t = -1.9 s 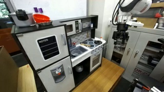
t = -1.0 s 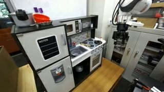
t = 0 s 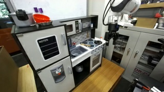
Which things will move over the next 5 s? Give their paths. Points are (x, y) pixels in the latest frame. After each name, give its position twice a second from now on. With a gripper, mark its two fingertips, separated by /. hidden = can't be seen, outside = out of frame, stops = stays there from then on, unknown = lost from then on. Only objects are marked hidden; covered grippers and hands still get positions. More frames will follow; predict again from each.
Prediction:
gripper: (114, 45)/(108, 46) (99, 41)/(94, 44) (86, 41)/(79, 44) (79, 45)/(71, 49) (79, 45)/(71, 49) (76, 42)/(68, 46) (70, 40)/(61, 44) (70, 37)/(61, 41) (66, 40)/(61, 42) (65, 41)/(63, 42) (65, 42)/(63, 42)

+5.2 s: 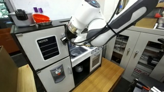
white toy fridge door with notes board: (45, 46) (45, 47) (43, 50) (43, 50) (44, 50) (45, 49) (47, 49) stops
gripper: (65, 43)/(63, 44) (65, 46)/(62, 48) (64, 50)/(60, 56) (64, 52)/(62, 56) (65, 52)/(64, 54) (69, 50)/(68, 51) (93, 45)/(93, 48) (101, 41)/(101, 45) (99, 36)/(96, 40) (89, 34)/(84, 37) (77, 32)/(70, 34)

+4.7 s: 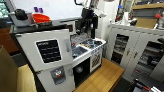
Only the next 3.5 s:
white toy fridge door with notes board: (47, 49) (47, 51) (48, 52) (47, 54) (45, 56) (45, 57) stops
gripper: (85, 32)/(79, 35) (74, 32)/(67, 34) (66, 38)/(60, 38) (67, 39)/(64, 38) (57, 48)/(57, 48) (55, 49)/(57, 49) (62, 44)/(60, 46) (75, 38)/(71, 42)

